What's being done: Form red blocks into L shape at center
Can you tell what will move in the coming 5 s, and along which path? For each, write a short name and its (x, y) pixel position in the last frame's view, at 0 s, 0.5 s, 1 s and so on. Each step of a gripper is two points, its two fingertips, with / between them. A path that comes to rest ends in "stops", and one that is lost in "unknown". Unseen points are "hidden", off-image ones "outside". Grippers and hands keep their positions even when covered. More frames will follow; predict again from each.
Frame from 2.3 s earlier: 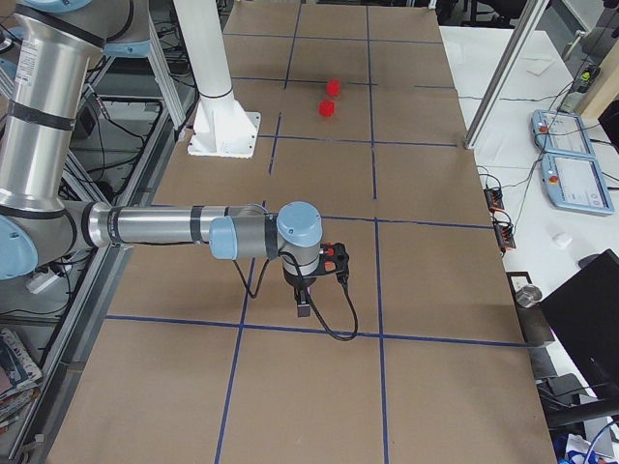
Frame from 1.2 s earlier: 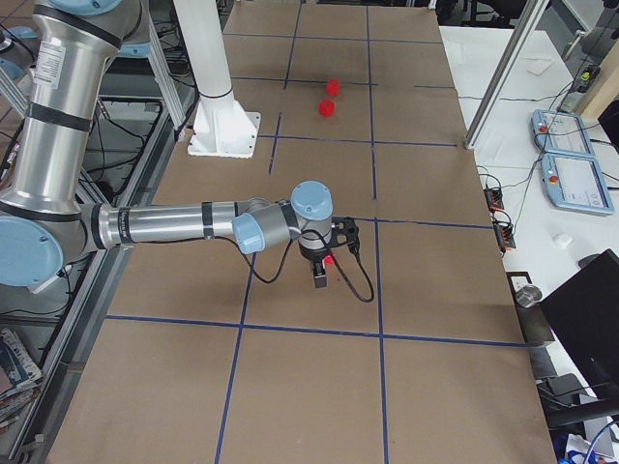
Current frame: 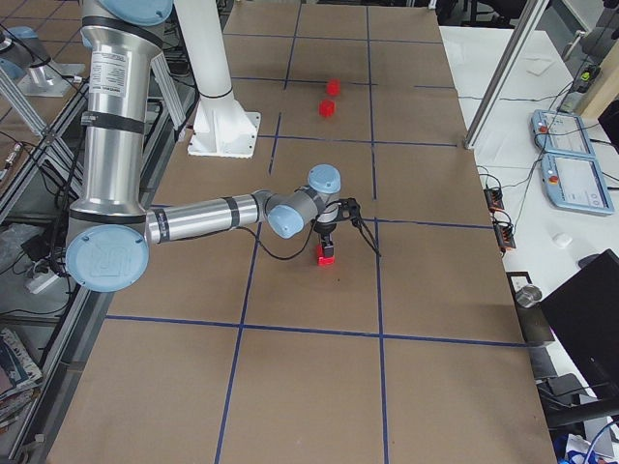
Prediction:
red block: (326, 254) (326, 251) (326, 248) (328, 229) (336, 176) (333, 140) (329, 129) (325, 132) (322, 135) stops
robot's right gripper: (321, 237)/(327, 260) (322, 247)/(328, 269) (322, 251)/(327, 268) (326, 226)/(331, 239) (335, 170)/(337, 181) (334, 135)/(333, 144) (326, 129)/(325, 137) (324, 133)/(323, 141) (322, 136)/(321, 144) stops

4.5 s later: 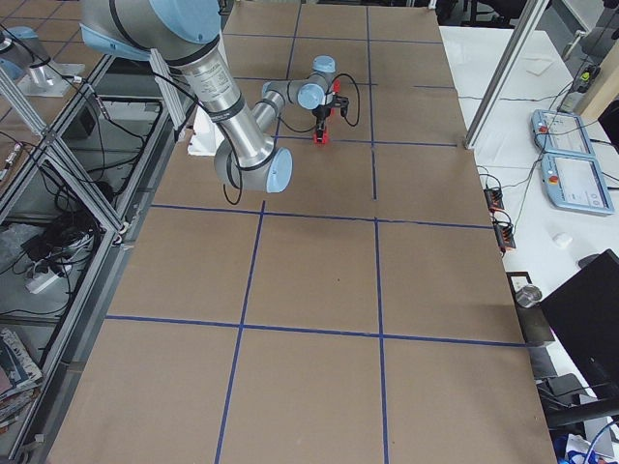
robot's left gripper: outside/(327, 4) outside/(327, 5) outside/(328, 5) outside/(331, 5) outside/(342, 1) outside (355, 6)/(346, 11) (354, 34)/(345, 39) (339, 77)/(331, 84) (336, 97)/(328, 106) (332, 103)/(324, 113)
robot's right gripper: (320, 136)/(320, 144) (321, 132)/(319, 144) (336, 116)/(335, 131) (365, 131)/(367, 149) (371, 179)/(382, 200) (343, 251)/(358, 279) (298, 284)/(307, 317) (298, 285)/(305, 318) stops

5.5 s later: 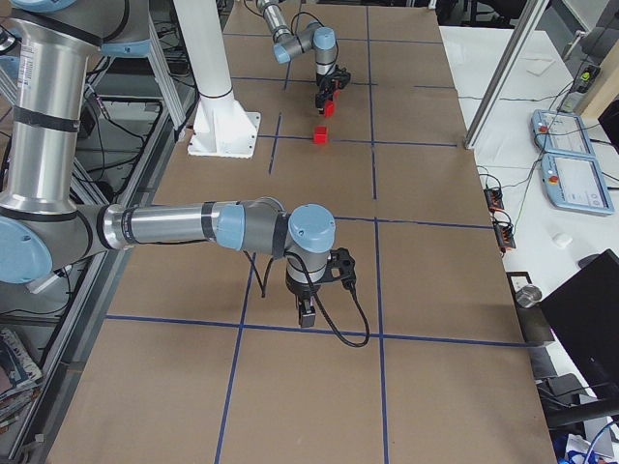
red block: (327, 108) (327, 109) (330, 114) (333, 121) (333, 127) (332, 133) stops
robot's left gripper: (330, 107)/(322, 117) (329, 111)/(322, 120) (334, 112)/(330, 119) (339, 119)/(338, 127) (342, 122)/(343, 130) (338, 133)/(339, 141) (335, 135)/(336, 144) stops

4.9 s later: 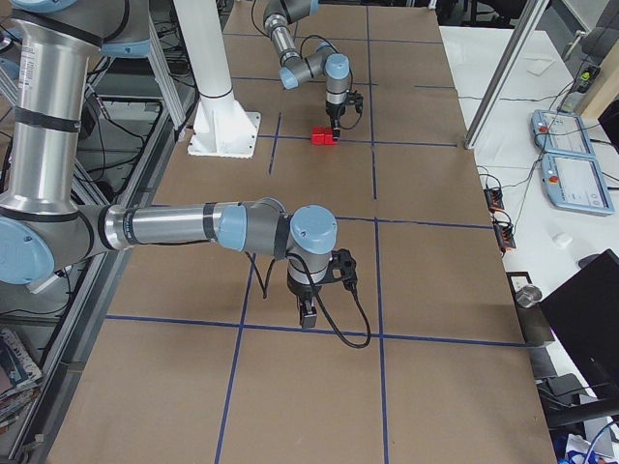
robot's left gripper: (334, 136)/(335, 144) (334, 135)/(335, 144) (334, 135)/(335, 144) (336, 132)/(337, 145) (342, 117)/(343, 129) (342, 88)/(340, 99) (341, 76)/(339, 86) (340, 78)/(338, 89) (340, 80)/(338, 91) (340, 82)/(338, 94) (336, 86)/(334, 97)

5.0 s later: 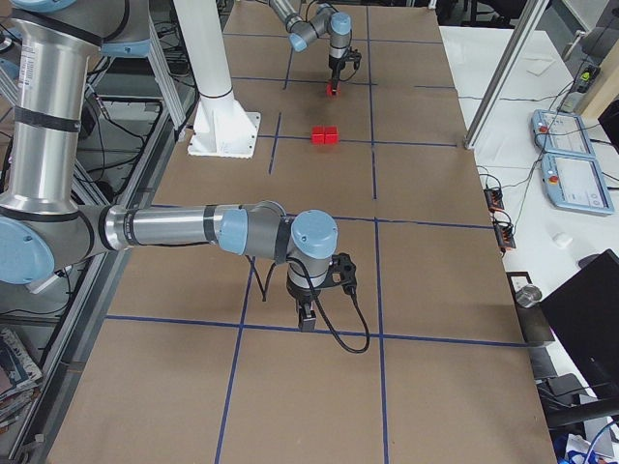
red block: (332, 88) (333, 90) (337, 92) (338, 97) (335, 103) (333, 109) (332, 114) (331, 119) (331, 122) (331, 125) (330, 127)
robot's left gripper: (336, 86)/(334, 98) (333, 91)/(332, 100) (337, 95)/(338, 102) (339, 102)/(345, 107) (331, 109)/(342, 110) (324, 116)/(336, 114) (324, 125)/(337, 123) (325, 128)/(337, 127) (326, 131)/(338, 130) stops

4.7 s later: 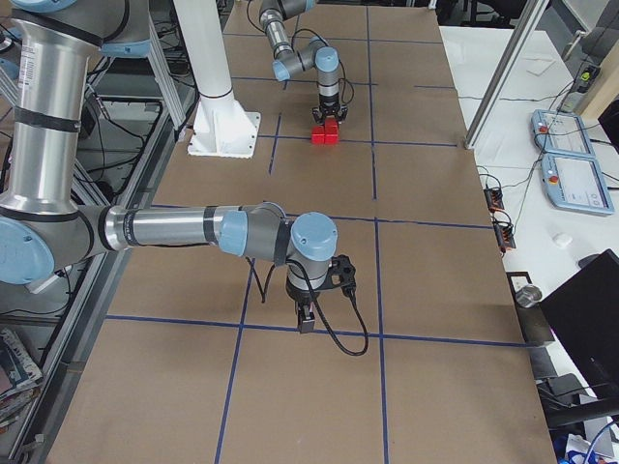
robot's left gripper: (324, 133)/(336, 132) (322, 134)/(334, 133) (320, 130)/(340, 130) (324, 117)/(344, 119) (326, 91)/(344, 97) (337, 66)/(348, 76) (352, 34)/(352, 46) (353, 8)/(350, 18) (343, 3)/(340, 11) stops

